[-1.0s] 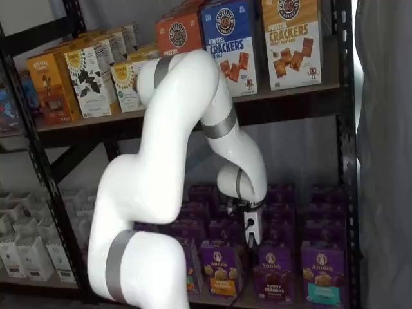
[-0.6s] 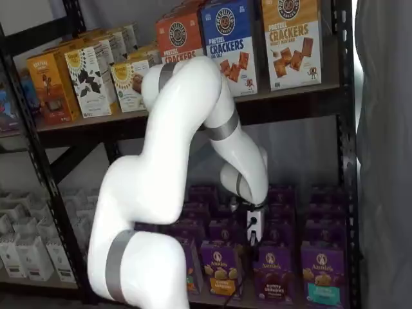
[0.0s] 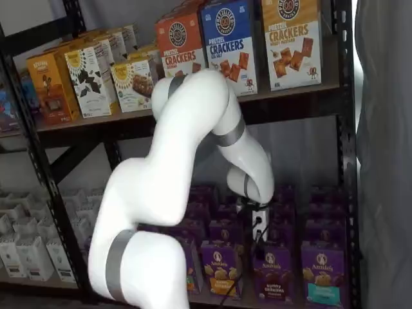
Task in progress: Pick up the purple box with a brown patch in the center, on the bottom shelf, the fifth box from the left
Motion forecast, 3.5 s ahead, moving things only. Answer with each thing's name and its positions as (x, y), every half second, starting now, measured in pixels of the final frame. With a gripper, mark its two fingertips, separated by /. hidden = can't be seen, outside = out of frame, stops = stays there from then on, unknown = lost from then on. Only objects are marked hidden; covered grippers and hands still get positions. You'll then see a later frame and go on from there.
purple chocolate Bunny Grahams box: (273, 273) (273, 273) (273, 273) (273, 273) (273, 273) (272, 275) (271, 278) (266, 285)
gripper: (260, 257)/(263, 236) (265, 264)/(267, 244) (265, 269)/(267, 250) (266, 267)/(267, 252) (264, 265)/(266, 255) (264, 265)/(265, 257) (263, 267)/(264, 259) (255, 272)/(256, 263)

